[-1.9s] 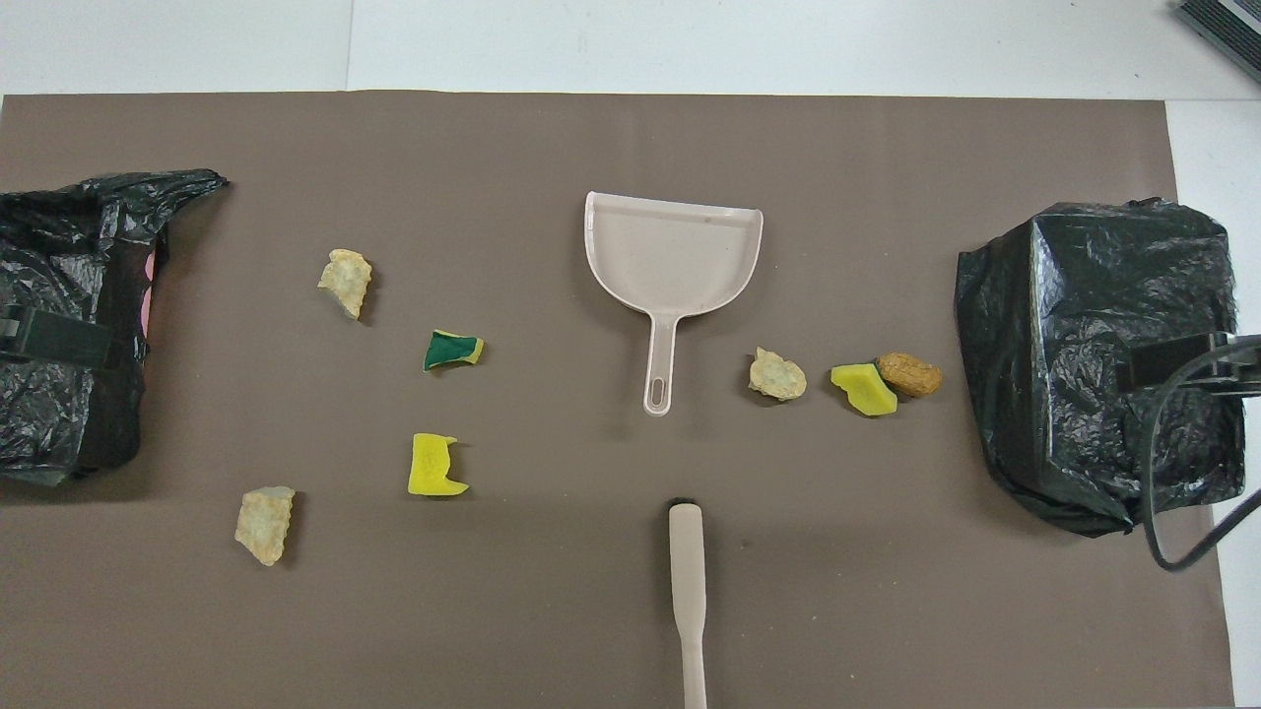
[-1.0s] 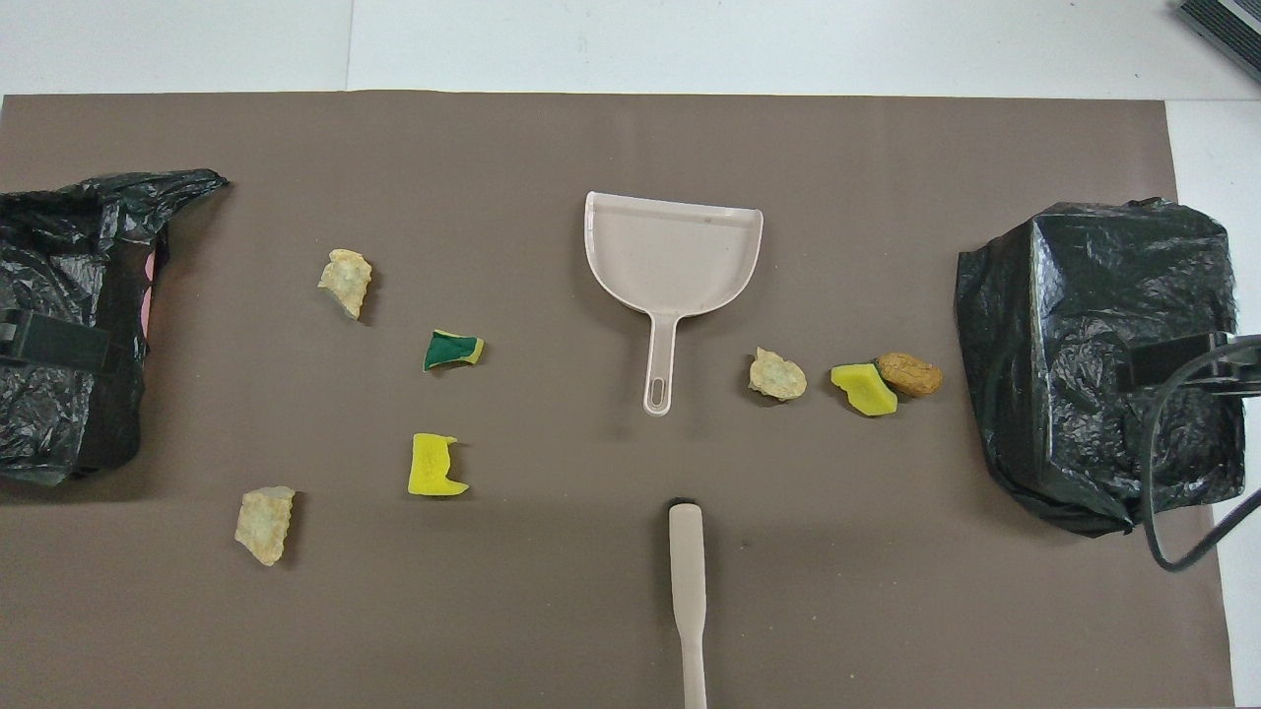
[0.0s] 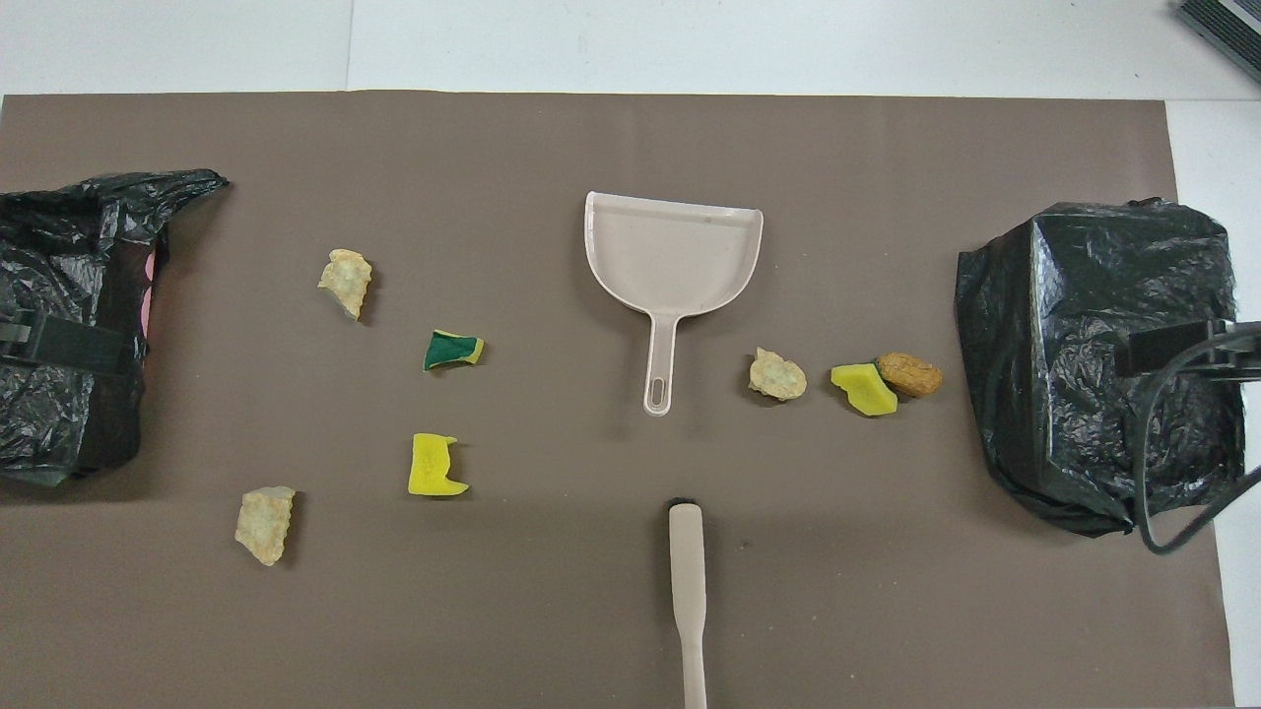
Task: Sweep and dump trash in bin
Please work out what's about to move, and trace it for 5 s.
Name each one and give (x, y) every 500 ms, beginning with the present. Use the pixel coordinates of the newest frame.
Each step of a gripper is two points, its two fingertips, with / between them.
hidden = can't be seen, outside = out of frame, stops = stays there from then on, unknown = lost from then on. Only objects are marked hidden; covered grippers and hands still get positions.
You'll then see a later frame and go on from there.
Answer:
beige hand brush: (690, 607) (690, 607) (690, 607) (690, 607) (690, 607) (690, 607) (690, 607) (690, 607) (634, 595) (468, 558) (332, 568)
robot's left gripper: (122, 361)/(1, 344) (285, 396)/(171, 381) (487, 484)/(385, 472) (616, 573)/(524, 566) (708, 634)/(626, 632) (724, 672)/(646, 669) (727, 685)/(658, 684) (700, 682)/(679, 681) (629, 664)/(607, 667) (491, 616)/(468, 625) (366, 599)/(344, 611)
robot's right gripper: (1229, 363)/(1117, 359) (1106, 315)/(1004, 306) (979, 293)/(895, 275) (880, 309)/(804, 291) (789, 332)/(719, 308) (718, 348)/(650, 326) (700, 369)/(633, 349) (696, 374)/(641, 358) (679, 371)/(655, 364) (681, 359)/(657, 360) (729, 346)/(708, 360)

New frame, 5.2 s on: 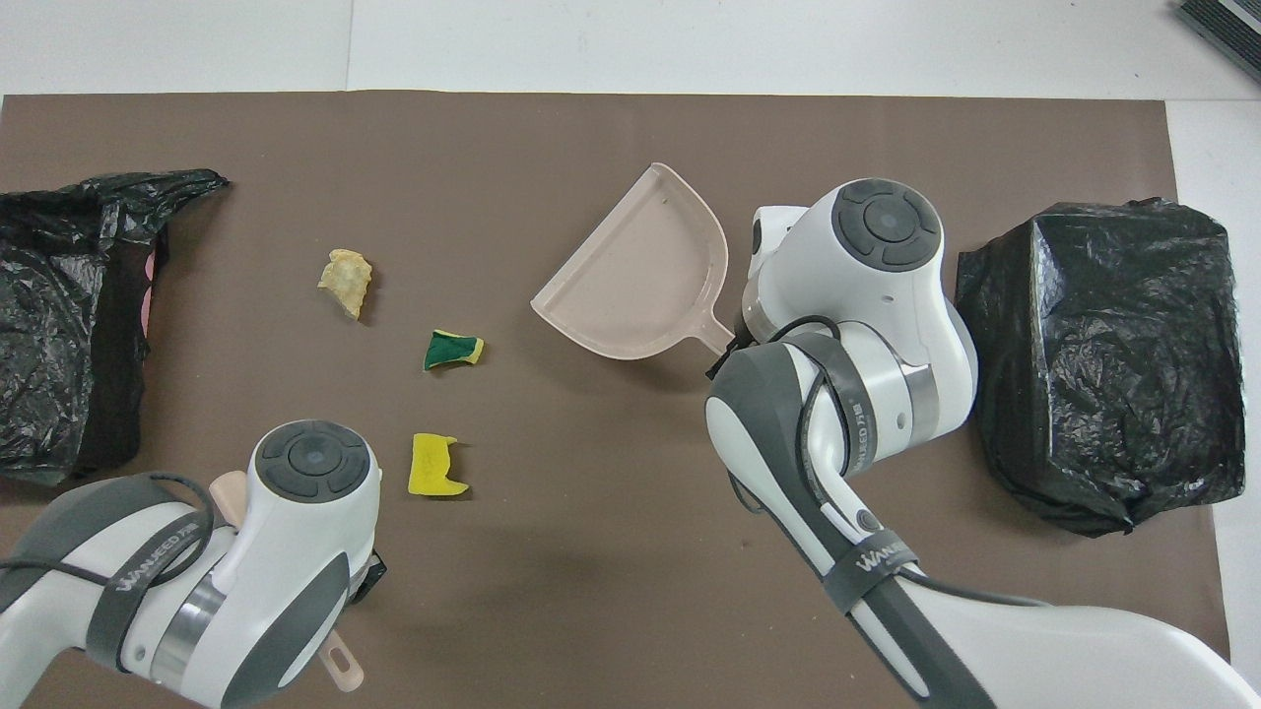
beige dustpan: (646, 276) (628, 381) (619, 415) (603, 441) stops
beige hand brush: (284, 575) (253, 595) (252, 601) (311, 552) (413, 535) (490, 518) (491, 492) (381, 396) (242, 272) (257, 280) (368, 354)
large pale bread piece: hidden hidden hidden (333, 474) (448, 453) (554, 440) (607, 435) stops
bread piece with striped crust: (347, 282) (347, 282) (347, 282) (347, 282) (347, 282) (347, 282) (347, 282) (347, 282) (347, 282) (353, 287) (421, 336)
green and yellow sponge piece: (453, 349) (453, 349) (453, 349) (453, 349) (453, 349) (453, 349) (453, 349) (453, 349) (453, 349) (453, 349) (481, 371)
notched yellow sponge piece: (435, 467) (435, 467) (435, 467) (435, 467) (508, 460) (593, 452) (637, 447) stops
robot's left gripper: (328, 617)/(305, 631) (292, 639)/(270, 655) (310, 621)/(289, 635) (358, 588)/(337, 597) (457, 575)/(436, 577) (552, 581)/(531, 578) (454, 513)/(432, 510) (306, 396)/(283, 393) (236, 326)/(215, 321) (277, 356)/(259, 348) (392, 428)/(376, 419)
robot's right gripper: (741, 349)/(724, 366) (743, 423)/(734, 447) (738, 450)/(730, 474) (710, 467)/(703, 492) stops

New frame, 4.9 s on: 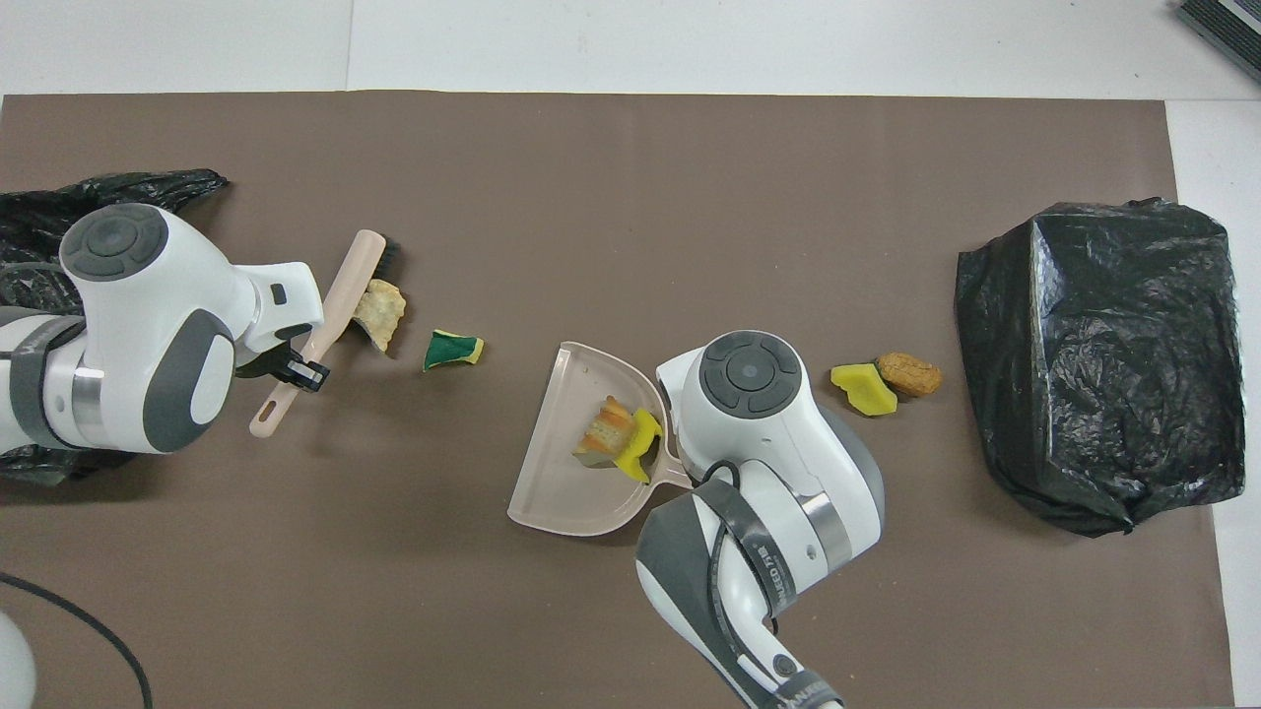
beige dustpan: (599, 443) (599, 443) (599, 443) (599, 443) (604, 431) (735, 355) (954, 329) (1117, 327) (1205, 334) (1249, 331) (1244, 351)
beige hand brush: (325, 327) (490, 433) (485, 433) (452, 428) (436, 439) (524, 554) (564, 619) (578, 643) stops
large pale bread piece: (605, 429) (607, 429) (607, 431) (607, 431) (610, 421) (739, 347) (958, 323) (1126, 319) (1214, 326) (1255, 335) (1254, 355)
bread piece with striped crust: (378, 311) (542, 407) (550, 419) (550, 419) (553, 408) (677, 321) (897, 298) (1061, 298) (1147, 311) (1182, 313) (1064, 312)
green and yellow sponge piece: (453, 349) (562, 436) (564, 453) (564, 452) (565, 441) (687, 358) (907, 338) (1072, 339) (1160, 350) (1208, 355) (1120, 397)
notched yellow sponge piece: (634, 445) (635, 445) (636, 445) (637, 445) (640, 437) (776, 366) (997, 341) (1166, 338) (1246, 350) hidden hidden
robot's left gripper: (358, 411)/(341, 402) (480, 491)/(462, 483) (484, 489)/(464, 485) (463, 482)/(441, 484) (477, 521)/(454, 526) (544, 629)/(522, 633) (587, 707)/outside outside outside (615, 707)/outside (563, 516)/(485, 517)
robot's right gripper: (711, 472)/(703, 496) (711, 473)/(703, 497) (711, 473)/(703, 497) (711, 473)/(703, 496) (736, 446)/(725, 470) (861, 407)/(849, 432) (1105, 369)/(1099, 396) outside outside outside outside

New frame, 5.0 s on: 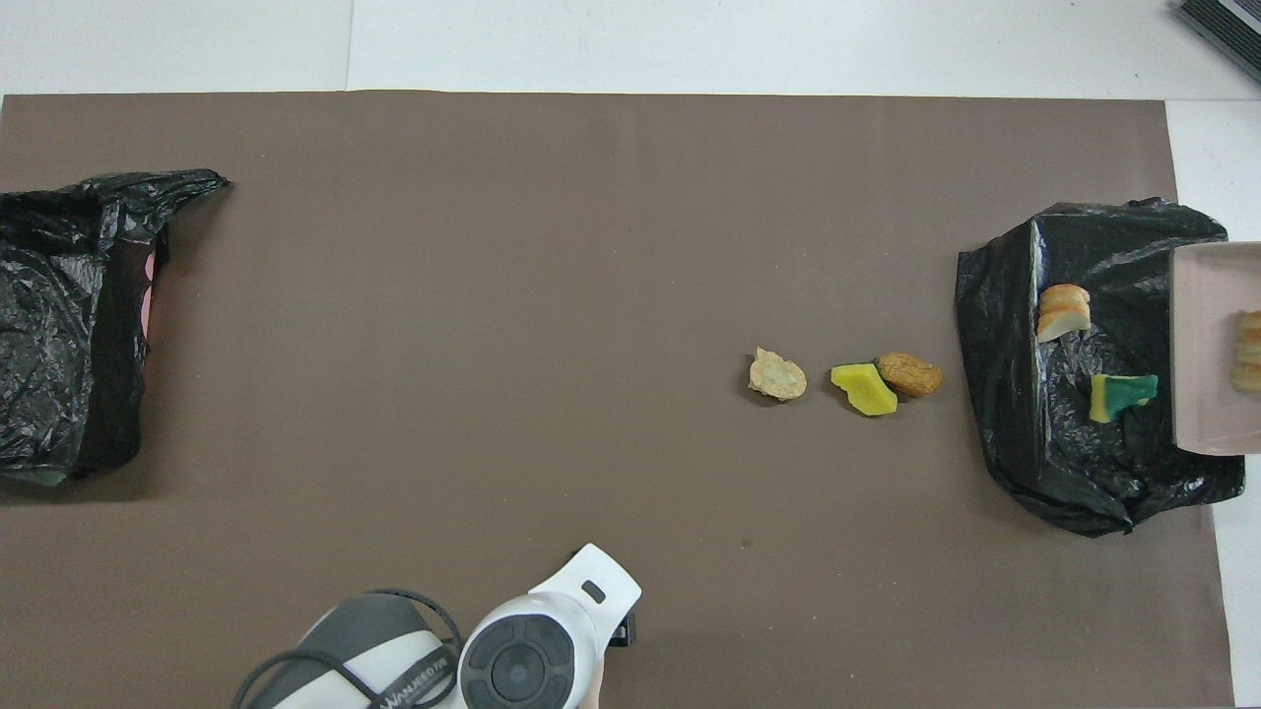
beige dustpan: (1245, 349) (1236, 372) (1227, 356) (1233, 318) (1235, 294) (1233, 301) (1228, 326) (1186, 335) (994, 283) (897, 266) (713, 218)
large pale bread piece: (1255, 351) (1238, 400) (1232, 394) (1190, 408) (1163, 420) (1163, 420) (1163, 420) hidden hidden hidden (1163, 420)
green and yellow sponge piece: (1121, 396) (1107, 404) (1103, 406) (1100, 407) (1097, 408) (1097, 408) (1097, 408) (1097, 408) hidden hidden (1097, 408)
notched yellow sponge piece: hidden (1257, 368) (1252, 352) (1251, 338) (1246, 330) (1221, 355) (1200, 384) hidden hidden hidden (1206, 384)
robot's left gripper: (571, 534)/(493, 536) (412, 353)/(322, 346) (164, 298)/(45, 283) (97, 311)/outside (72, 315)/outside (65, 346)/outside (72, 356)/outside (74, 368)/outside stops
robot's right gripper: outside outside outside outside outside outside outside outside (1082, 363)/(1051, 385) (847, 336)/(814, 341) (659, 310)/(630, 310)

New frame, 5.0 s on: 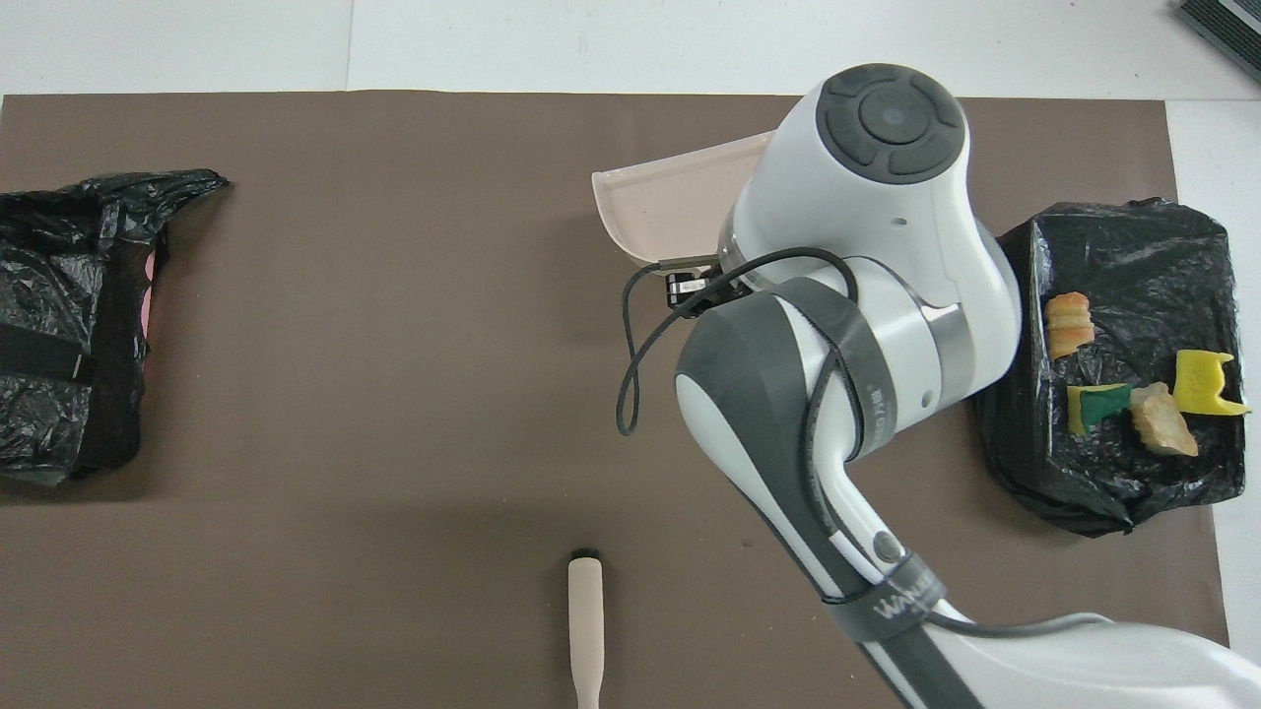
beige dustpan: (699, 215) (602, 229) (565, 250) (566, 260) stops
robot's left gripper: (77, 370)/outside (75, 370)/outside (75, 371)/outside (77, 371)/outside (125, 340)/(11, 325) (317, 268)/(219, 254) (510, 265)/(424, 263) (582, 297)/(505, 297) (590, 329)/(515, 327) (600, 340)/(526, 336) (602, 352)/(535, 350)
robot's right gripper: (648, 312)/(620, 312) (580, 328)/(554, 329) (580, 348)/(554, 349) (613, 346)/(543, 347) (670, 357)/(587, 362) (691, 483)/(602, 496) (657, 603)/(572, 611) (624, 681)/(544, 683) outside outside outside

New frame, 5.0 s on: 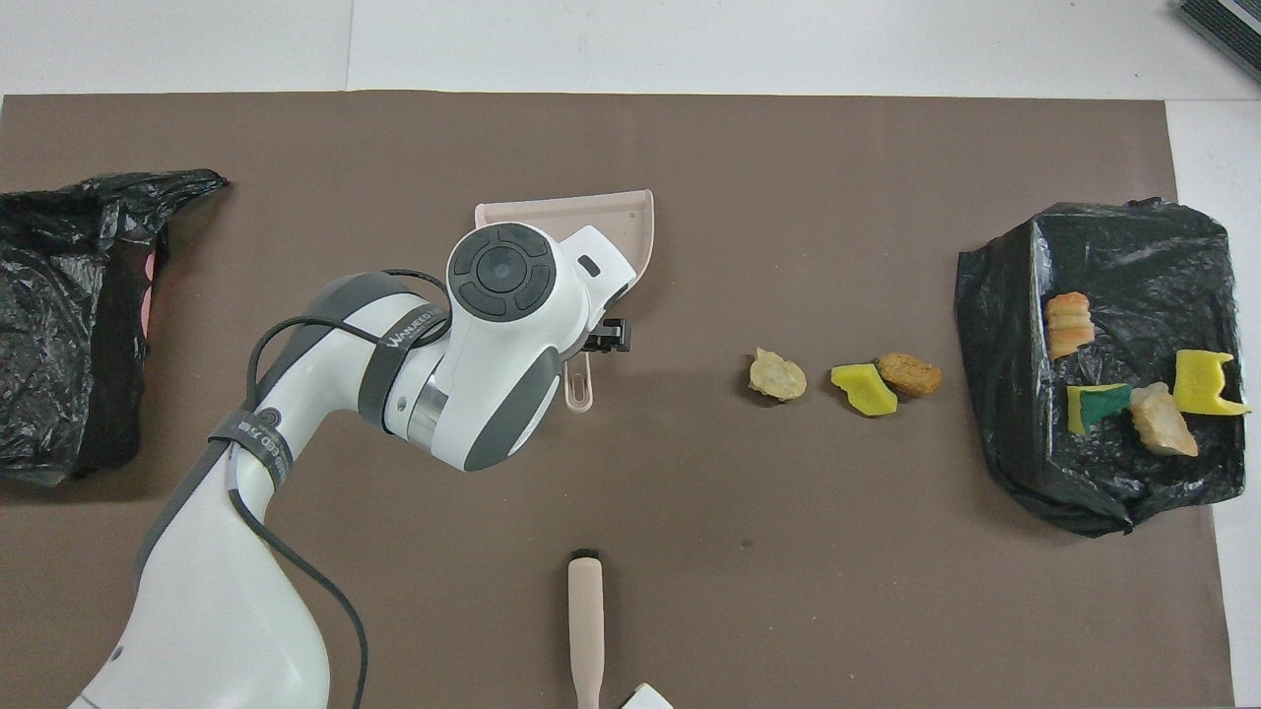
beige dustpan: (567, 264) (569, 264) (585, 262) (586, 260) (562, 287) (562, 311) (575, 349) (568, 403) (573, 434) stops
beige hand brush: (587, 646) (588, 643) (659, 628) (714, 611) (947, 458) (973, 423) (968, 406) (809, 454) (792, 450) (902, 457) (877, 484)
small pale bread piece: (776, 374) (776, 374) (776, 374) (776, 374) (776, 374) (776, 374) (776, 374) (729, 399) (706, 407) stops
small yellow sponge piece: (863, 388) (863, 388) (863, 388) (863, 388) (863, 388) (863, 388) (863, 388) (748, 456) (718, 465) stops
brown nugget: (910, 372) (910, 372) (910, 372) (910, 372) (910, 372) (910, 372) (908, 370) (835, 400) (805, 470) (808, 477) (805, 481)
robot's left gripper: (602, 351)/(534, 349) (599, 364)/(548, 362) (584, 363)/(560, 361) (531, 364)/(506, 354) (482, 383)/(462, 365) (481, 423)/(464, 402) (458, 443)/(447, 419) (442, 454)/(436, 428) (443, 469)/(440, 443) stops
robot's right gripper: outside outside outside (847, 647)/(822, 647) (976, 509)/(952, 512) (1006, 468)/(984, 473) (939, 481)/(919, 486) (822, 515)/(803, 520) (804, 517)/(783, 520) (924, 524)/(901, 526) (850, 560)/(829, 560)

